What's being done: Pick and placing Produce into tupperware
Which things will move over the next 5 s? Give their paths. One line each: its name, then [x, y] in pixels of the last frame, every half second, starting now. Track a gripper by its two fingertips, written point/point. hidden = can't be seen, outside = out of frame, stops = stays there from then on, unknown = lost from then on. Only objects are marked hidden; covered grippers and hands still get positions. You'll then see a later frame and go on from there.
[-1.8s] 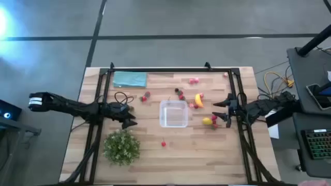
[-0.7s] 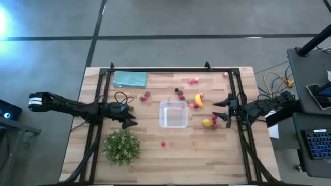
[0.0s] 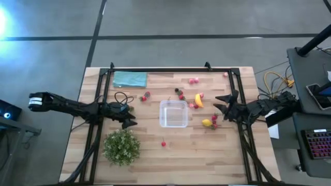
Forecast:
robot's left gripper: [137, 118]/[138, 123] [137, 118]/[138, 123] [137, 118]/[138, 123] [138, 115]/[138, 123] [144, 113]/[144, 113] [136, 120]/[142, 120] [132, 127]/[139, 127] [130, 121]/[137, 122] [131, 121]/[139, 120] [132, 123]/[140, 122] [125, 132]/[134, 132]

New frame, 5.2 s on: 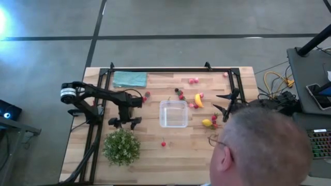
small pink peach: [130, 132] hidden hidden hidden [145, 118] [154, 114] [166, 111] [167, 116] [169, 120] [170, 123] [170, 123]
leafy pink strawberry: [130, 108] hidden hidden hidden hidden hidden [141, 113] [141, 113] [141, 113] [141, 113] hidden
robot's left gripper: [124, 134]/[133, 134] [126, 138]/[134, 139] [128, 140]/[134, 141] [128, 140]/[131, 141] [137, 126]/[139, 127] [154, 106]/[156, 108] [170, 111]/[170, 113] [159, 109]/[165, 116] [142, 104]/[143, 114] [141, 106]/[141, 116] [141, 109]/[141, 118]

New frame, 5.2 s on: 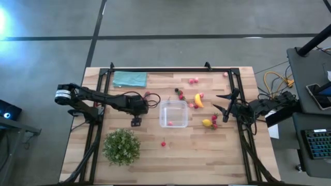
robot's left gripper: [143, 108]/[143, 117] [142, 109]/[142, 115] [143, 109]/[144, 114] [162, 100]/[162, 104] [171, 106]/[172, 110] [171, 108]/[172, 112] [167, 107]/[170, 115] [161, 117]/[163, 127] [153, 132]/[161, 138] [159, 141]/[166, 149] [163, 142]/[170, 149]

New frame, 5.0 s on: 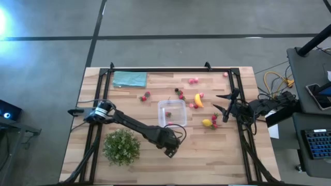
robot's left gripper: [163, 142]/[170, 149] [162, 141]/[167, 146] [162, 141]/[166, 146] [165, 143]/[167, 146] [169, 141]/[171, 143] [172, 115]/[175, 118] [153, 103]/[158, 110] [144, 91]/[148, 98] [142, 94]/[144, 101] stops

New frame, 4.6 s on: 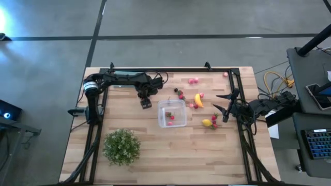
leafy pink strawberry: [168, 114] [168, 114] [168, 114] [168, 114] [168, 114] hidden [172, 120] [175, 120] stops
red cherry: [172, 117] [172, 117] [172, 117] [172, 117] [172, 117] [173, 118] [176, 122] [181, 122] stops
red strawberry: hidden hidden hidden hidden hidden [171, 109] hidden [163, 111] stops
robot's left gripper: [144, 95]/[146, 102] [145, 95]/[146, 100] [142, 98]/[144, 102] [144, 98]/[145, 101] [156, 96]/[157, 99] [171, 107]/[172, 111] [166, 102]/[170, 109] [145, 85]/[152, 89] [145, 89]/[152, 92] [145, 92]/[152, 95] [146, 92]/[152, 95]

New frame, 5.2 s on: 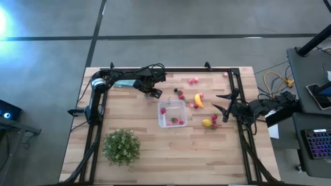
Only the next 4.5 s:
leafy pink strawberry: [147, 95] [149, 95] hidden hidden hidden [170, 118] [170, 118] [170, 118] [172, 122] [171, 121]
robot's left gripper: [147, 92]/[151, 95] [150, 93]/[153, 94] [165, 91]/[168, 93] [169, 106]/[172, 110] [168, 110]/[171, 114] [169, 97]/[176, 102] [167, 89]/[172, 92] [167, 94]/[172, 97] [167, 99]/[172, 101] [168, 99]/[173, 102]

